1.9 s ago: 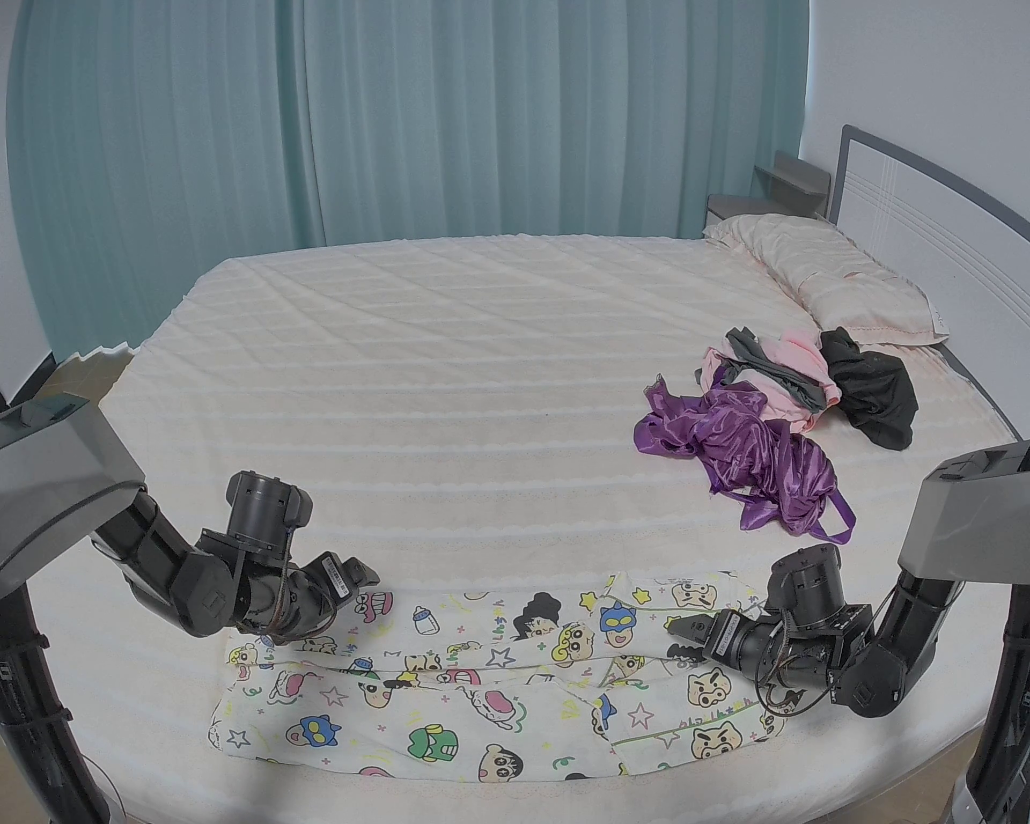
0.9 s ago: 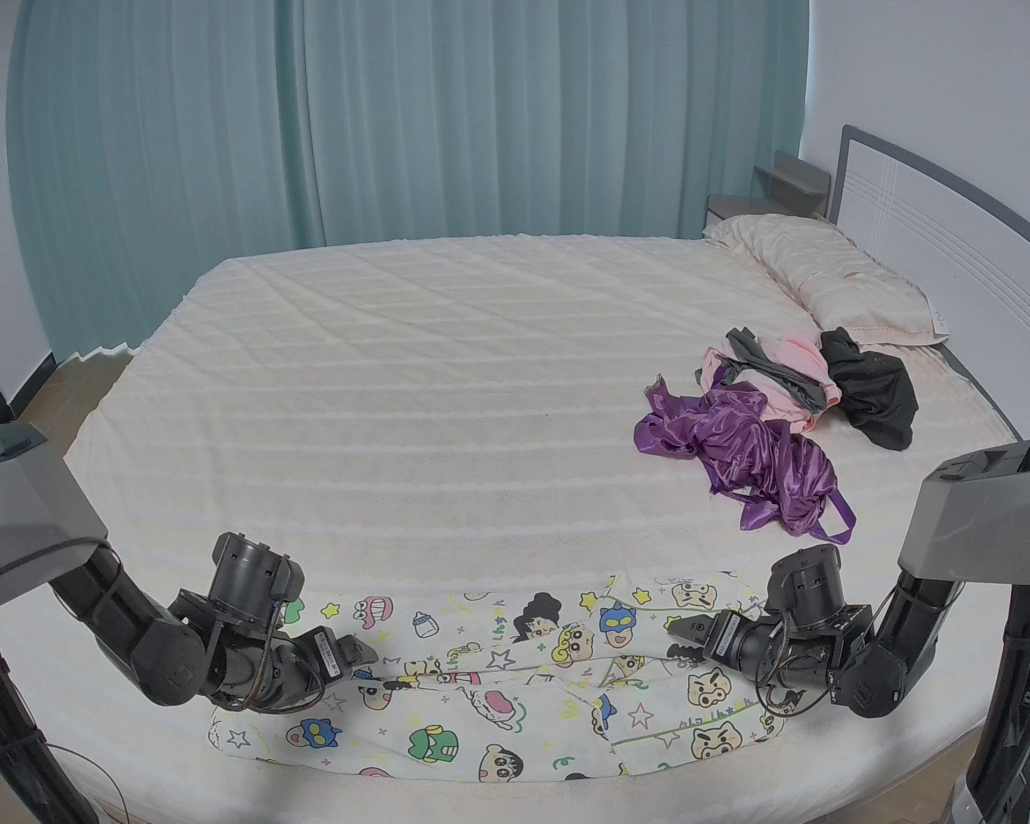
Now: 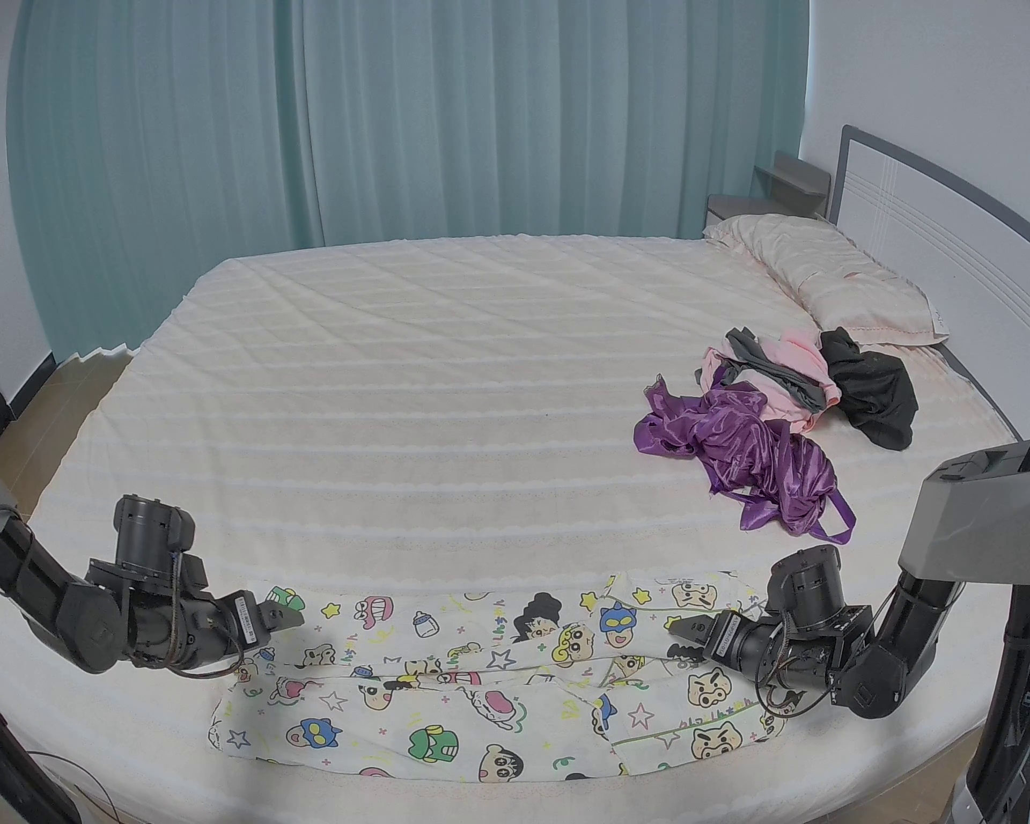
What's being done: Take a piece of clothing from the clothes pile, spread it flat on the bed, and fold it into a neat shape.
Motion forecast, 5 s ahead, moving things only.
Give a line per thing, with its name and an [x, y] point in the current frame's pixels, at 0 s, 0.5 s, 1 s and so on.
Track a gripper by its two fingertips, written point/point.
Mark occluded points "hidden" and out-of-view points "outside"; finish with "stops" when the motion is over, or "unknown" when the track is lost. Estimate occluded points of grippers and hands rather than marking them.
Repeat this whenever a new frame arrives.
white cartoon-print garment: [504, 682] [504, 682] [504, 682] [504, 682] [502, 682] [493, 681] [455, 681] [416, 681] [410, 679] [455, 675] [509, 671]
robot's left gripper: [235, 644]/[301, 620] [211, 660]/[271, 654] [219, 666]/[278, 663] [239, 667]/[299, 664] [268, 674]/[284, 673] [255, 660]/[260, 659] [207, 648]/[212, 648] [135, 629]/[139, 627] [172, 613]/[177, 612] [337, 608]/[345, 607] [526, 583]/[536, 582]
robot's right gripper: [675, 626]/[732, 656] [693, 603]/[750, 632] [715, 583]/[771, 613] [713, 584]/[769, 614] [712, 585]/[768, 615] [714, 583]/[769, 613] [715, 581]/[771, 611] [724, 574]/[778, 606] stops

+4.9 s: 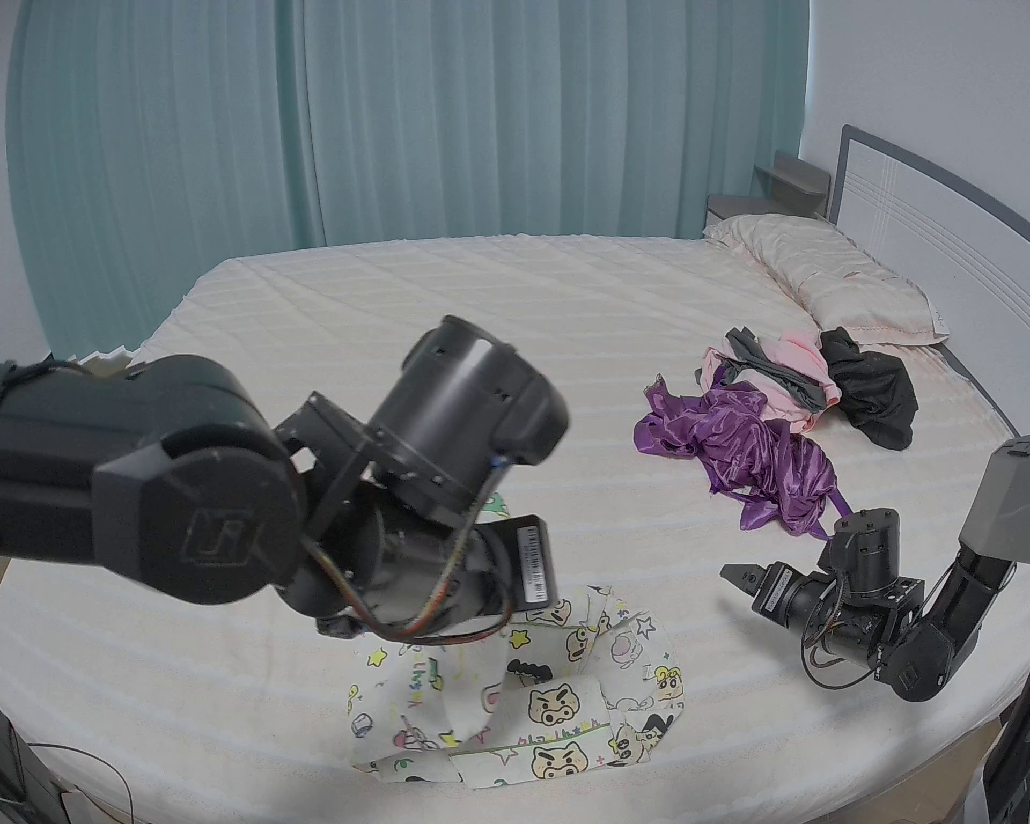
white cartoon-print garment: [507, 669] [515, 679] [516, 682] [515, 666] [515, 640] [522, 639] [561, 639] [587, 643] stops
robot's left gripper: [496, 583]/[506, 582] [533, 572]/[633, 554] [489, 605]/[615, 576] [364, 677]/[466, 643] [309, 731]/[382, 686] [301, 738]/[366, 692] [294, 727]/[354, 675] [296, 737]/[356, 687] [304, 744]/[363, 693] stops
robot's right gripper: [727, 570]/[781, 602] [726, 569]/[780, 601] [726, 571]/[780, 603] [722, 574]/[777, 605] [717, 578]/[773, 609] [711, 587]/[768, 616] [704, 586]/[762, 614] [652, 600]/[726, 607] [589, 634]/[672, 611] [599, 633]/[651, 610] [668, 620]/[672, 618]

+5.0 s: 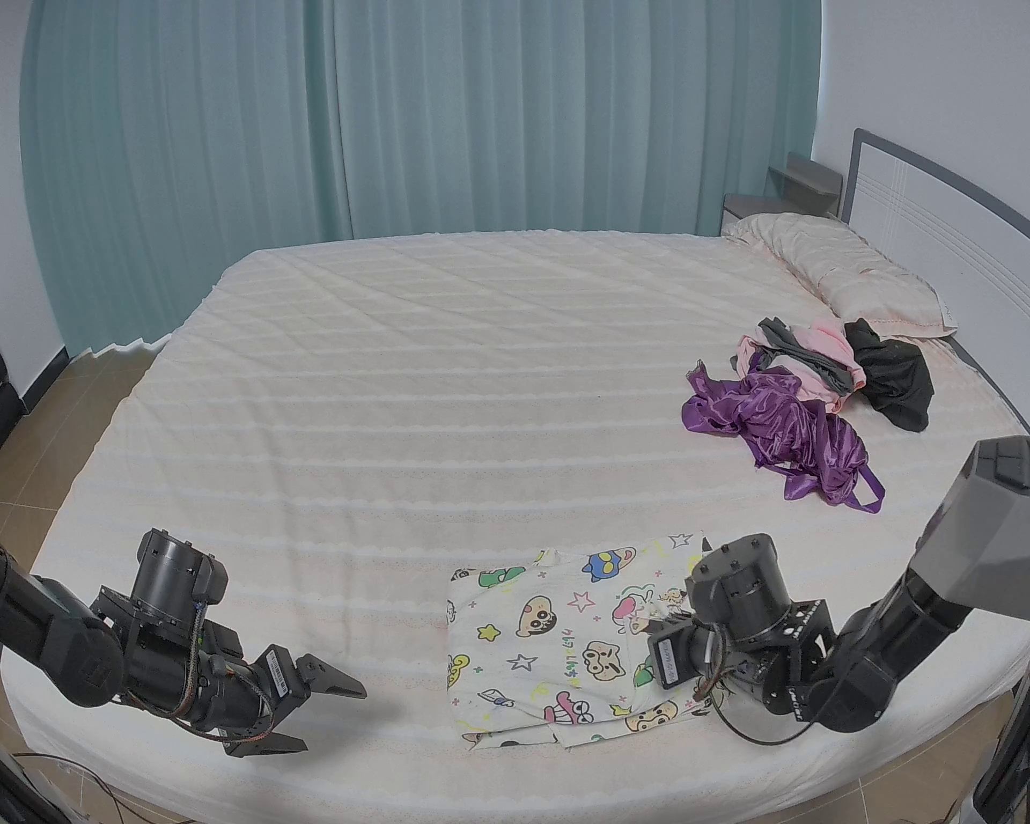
robot's right gripper: [668, 620]/[672, 618] [728, 667]/[733, 665] [708, 665]/[793, 643] [684, 634]/[769, 617] [723, 674]/[800, 658] [736, 615]/[810, 612] [682, 552]/[749, 570] [662, 549]/[727, 568] [680, 550]/[699, 557] [711, 536]/[714, 537] [695, 527]/[738, 548]

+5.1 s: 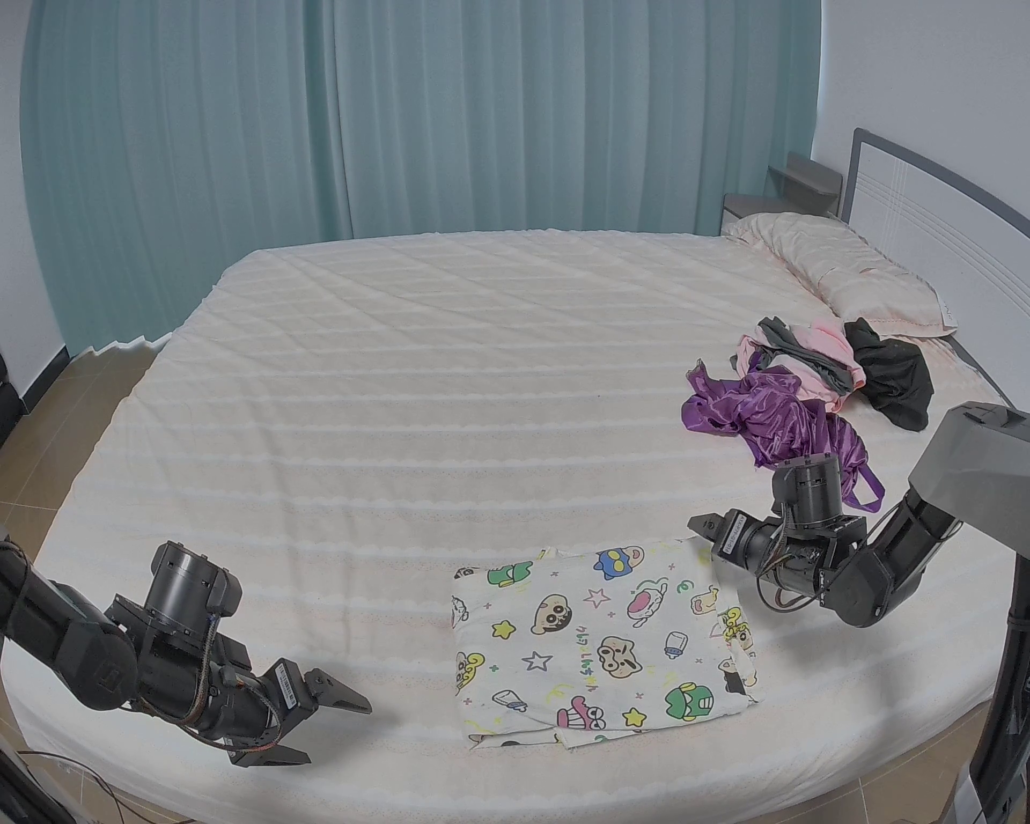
robot's right gripper: [693, 523]/[748, 551] [690, 600]/[754, 619] [684, 677]/[752, 683] [694, 658]/[761, 666] [681, 683]/[749, 688] [700, 686]/[720, 687] [725, 693]/[729, 693] [746, 695]/[750, 695] [714, 674]/[778, 682] [710, 623]/[772, 638] [718, 630]/[780, 645]

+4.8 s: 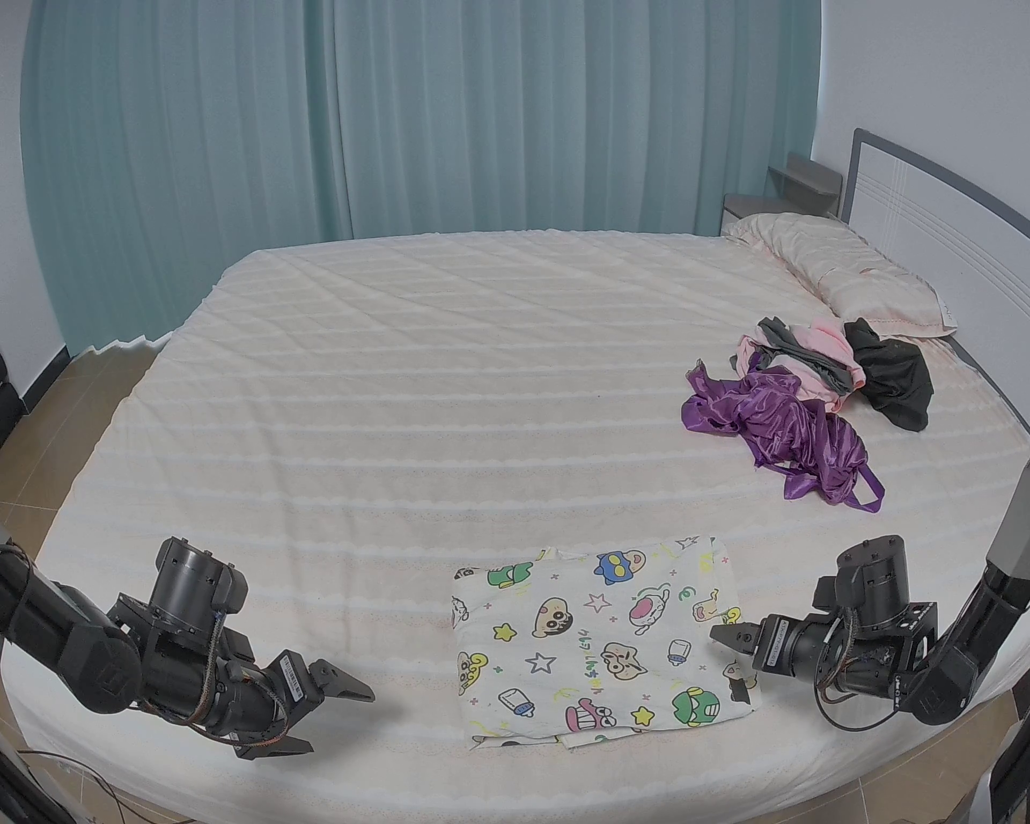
white cartoon-print garment: [600, 644] [599, 661] [597, 678] [575, 682] [575, 682] [574, 682] [573, 682] [572, 682] [570, 685] stops
robot's left gripper: [310, 747]/[371, 697] [311, 751]/[373, 703] [315, 757]/[379, 710] [325, 748]/[387, 697] [366, 695]/[432, 653] [418, 679]/[489, 649] [443, 687]/[497, 666] [464, 688]/[473, 685] [463, 680]/[471, 676] stops
robot's right gripper: [716, 629]/[778, 644] [719, 630]/[780, 645] [716, 634]/[778, 649] [704, 642]/[766, 656] [677, 652]/[736, 668] [655, 654]/[713, 668] [646, 668]/[687, 679] [659, 666]/[663, 669] [668, 681]/[673, 683] stops

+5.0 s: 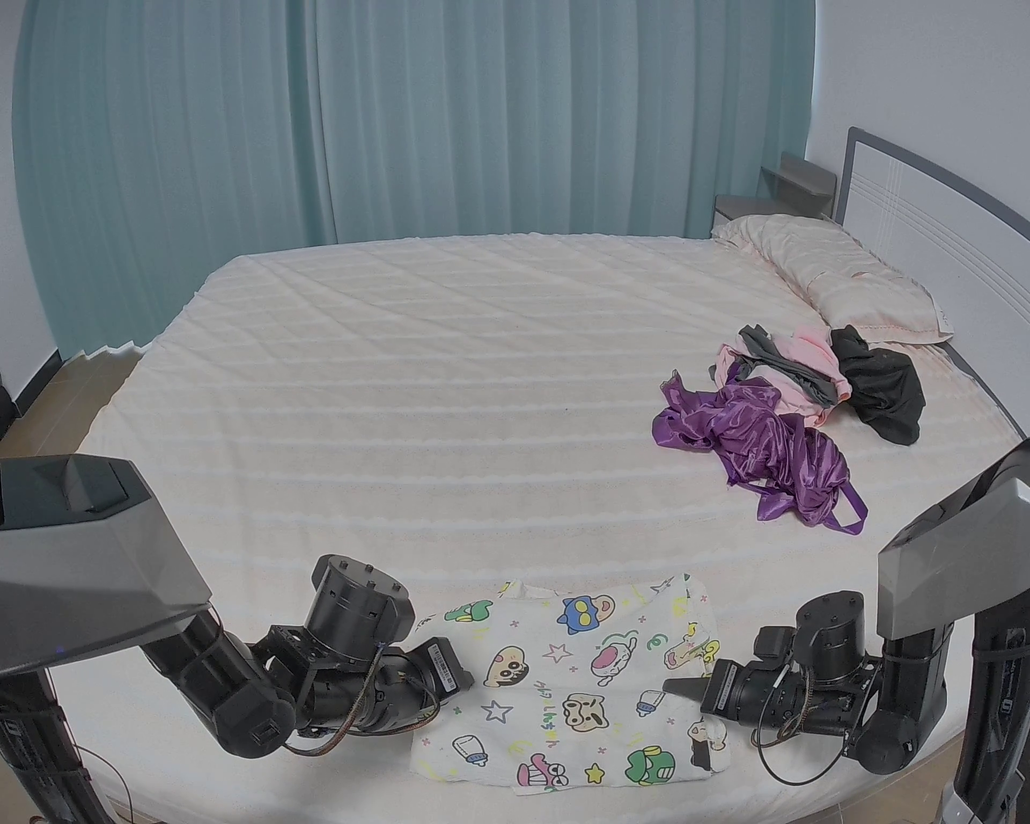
robot's left gripper: [459, 682]/[467, 678] [462, 675]/[470, 670] [463, 672]/[470, 667] [464, 670]/[472, 665] [460, 676]/[469, 671] [400, 683]/[468, 640] [378, 659]/[441, 612] [380, 657]/[444, 610] [401, 659]/[464, 606] [434, 684]/[504, 635] [431, 702]/[502, 658]
robot's right gripper: [670, 682]/[675, 684] [671, 676]/[676, 678] [675, 671]/[680, 673] [678, 667]/[683, 669] [678, 668]/[684, 671] [680, 679]/[733, 686] [680, 739]/[742, 730] [719, 762]/[723, 760] [689, 766]/[750, 744] [687, 760]/[751, 737] [687, 731]/[750, 711]

